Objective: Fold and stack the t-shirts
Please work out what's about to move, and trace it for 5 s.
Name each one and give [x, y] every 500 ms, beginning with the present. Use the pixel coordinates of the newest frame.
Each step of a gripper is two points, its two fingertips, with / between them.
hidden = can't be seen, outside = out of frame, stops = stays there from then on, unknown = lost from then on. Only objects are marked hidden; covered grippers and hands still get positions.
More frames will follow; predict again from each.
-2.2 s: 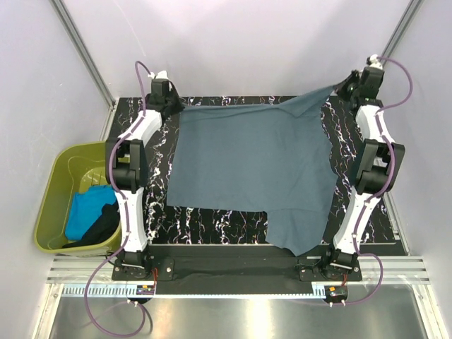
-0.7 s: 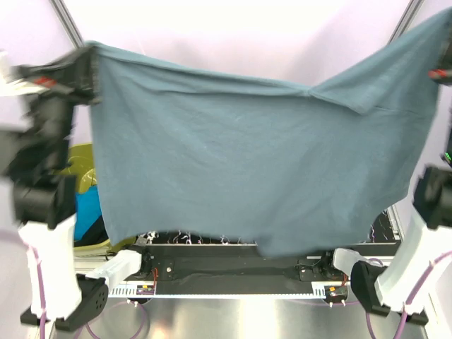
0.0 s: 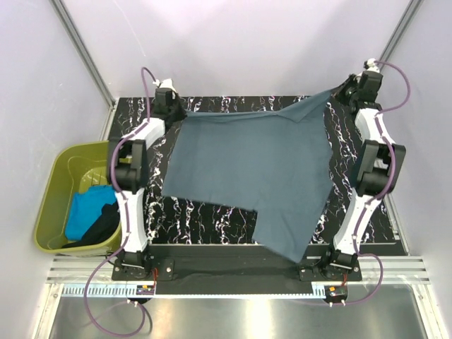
grey-blue t-shirt: [257, 166] [254, 157] [253, 157] [253, 158] stops
robot's left gripper: [184, 112]/[184, 112] [184, 111]/[184, 111] [178, 109]/[178, 109] [180, 113]/[180, 113] [180, 118]/[180, 118] [177, 120]/[177, 120] [177, 120]/[177, 120] [177, 124]/[178, 124] [177, 124]/[177, 124] [176, 122]/[176, 122] [175, 130]/[175, 130]
robot's right gripper: [333, 90]/[333, 90] [326, 104]/[326, 104] [324, 113]/[324, 113] [322, 122]/[322, 122] [322, 123]/[322, 123] [319, 136]/[319, 136] [319, 137]/[319, 137] [318, 141]/[318, 141] [318, 141]/[318, 141] [319, 138]/[319, 138] [319, 142]/[319, 142]

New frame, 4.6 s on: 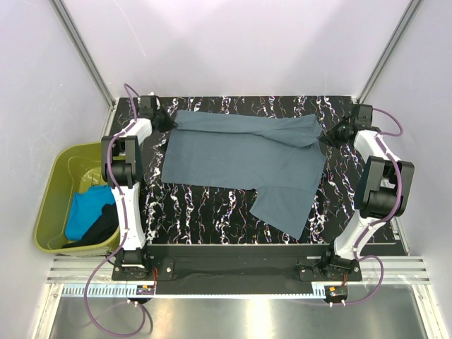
robot's left gripper: [176, 125]/[176, 125] [175, 130]/[175, 130] [171, 133]/[175, 130] [178, 124]/[181, 122] [184, 127]/[187, 124] [184, 124]/[187, 121] [187, 123]/[189, 121] [187, 123]/[189, 120] [185, 127]/[186, 125] [182, 131]/[182, 131] [180, 134]/[182, 131]
robot's right gripper: [320, 138]/[320, 138] [318, 143]/[318, 143] [315, 153]/[316, 155] [312, 162]/[312, 162] [311, 163]/[311, 163] [304, 177]/[305, 178] [313, 120]/[323, 133] [314, 120]/[319, 126] [313, 120]/[316, 123] [321, 124]/[321, 124] [323, 123]/[337, 135]

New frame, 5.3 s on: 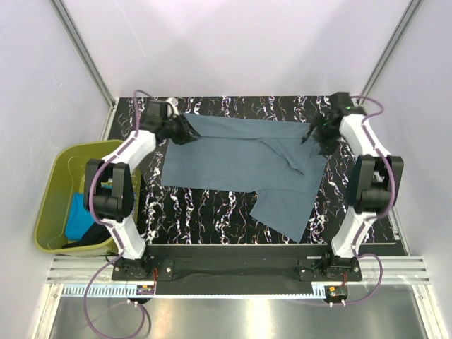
robot's left gripper: [197, 139]/[200, 137] [213, 162]/[216, 160] [189, 154]/[193, 152] [180, 151]/[183, 149] [180, 158]/[184, 156] [177, 143]/[184, 138] [178, 138]/[184, 132] [177, 137]/[181, 132] stops
robot's right gripper: [302, 143]/[317, 153] [285, 161]/[298, 164] [293, 160]/[299, 161] [299, 134]/[301, 134] [303, 118]/[306, 118] [286, 127]/[299, 134] [285, 130]/[290, 137] [286, 133]/[290, 140] [286, 135]/[290, 141] stops

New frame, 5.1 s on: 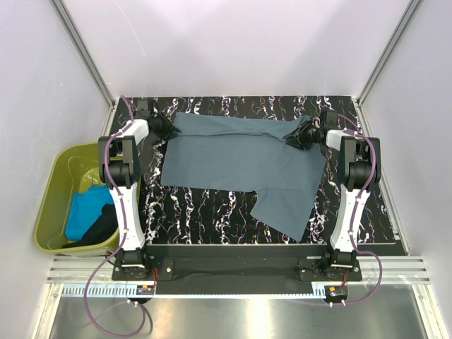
robot's left gripper: [176, 135]/[179, 131] [174, 136]/[178, 132] [173, 137]/[178, 131] [175, 132]/[177, 129] [176, 132]/[176, 132] [175, 132]/[175, 132] [175, 133]/[176, 132] [214, 140]/[221, 136] [254, 154]/[263, 150] [263, 154]/[269, 150] [265, 154]/[271, 150]
robot's right gripper: [284, 137]/[287, 143] [284, 136]/[287, 141] [284, 139]/[286, 141] [284, 141]/[284, 141] [285, 140]/[285, 140] [276, 152]/[276, 152] [268, 155]/[270, 160] [305, 135]/[316, 150] [303, 135]/[314, 144] [301, 134]/[309, 142] [303, 139]/[311, 147]

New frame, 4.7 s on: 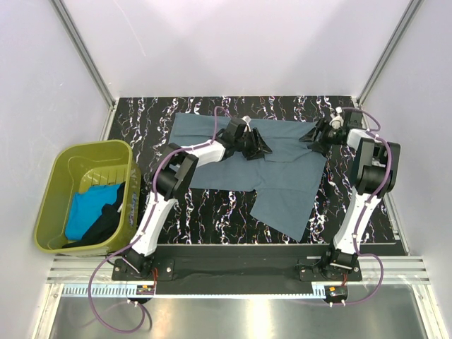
robot's left gripper: [264, 155]/[271, 151] [267, 153]/[270, 152] [271, 140]/[271, 140] [268, 127]/[268, 127] [267, 129]/[267, 129] [265, 136]/[265, 136] [266, 131]/[266, 131] [266, 131]/[266, 131] [266, 131]/[266, 131] [264, 136]/[264, 136] [263, 140]/[263, 140]
robot's right gripper: [301, 140]/[308, 148] [306, 137]/[314, 146] [305, 139]/[312, 147] [305, 148]/[311, 156] [303, 144]/[308, 152] [300, 132]/[302, 141] [300, 119]/[301, 132] [307, 129]/[314, 140] [299, 137]/[306, 145] [300, 141]/[300, 141] [304, 140]/[304, 140]

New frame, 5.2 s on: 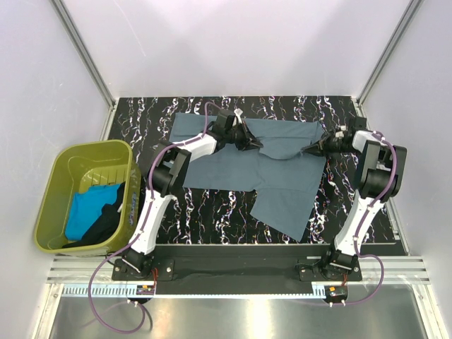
robot's left gripper: [262, 145]/[262, 145] [261, 150]/[261, 150] [260, 154]/[260, 153] [244, 152]/[248, 150] [201, 122]/[203, 119] [194, 124]/[195, 121] [189, 127]/[190, 125] [187, 124]/[188, 121] [196, 124]/[202, 120] [229, 155]/[237, 152] [259, 154]/[264, 151]
robot's right gripper: [302, 150]/[302, 150] [302, 159]/[302, 159] [303, 164]/[303, 164] [310, 145]/[317, 156] [316, 121]/[322, 129] [312, 118]/[316, 124] [317, 124]/[317, 124] [317, 115]/[321, 121] [327, 116]/[342, 130] [308, 152]/[318, 164] [306, 156]/[312, 162]

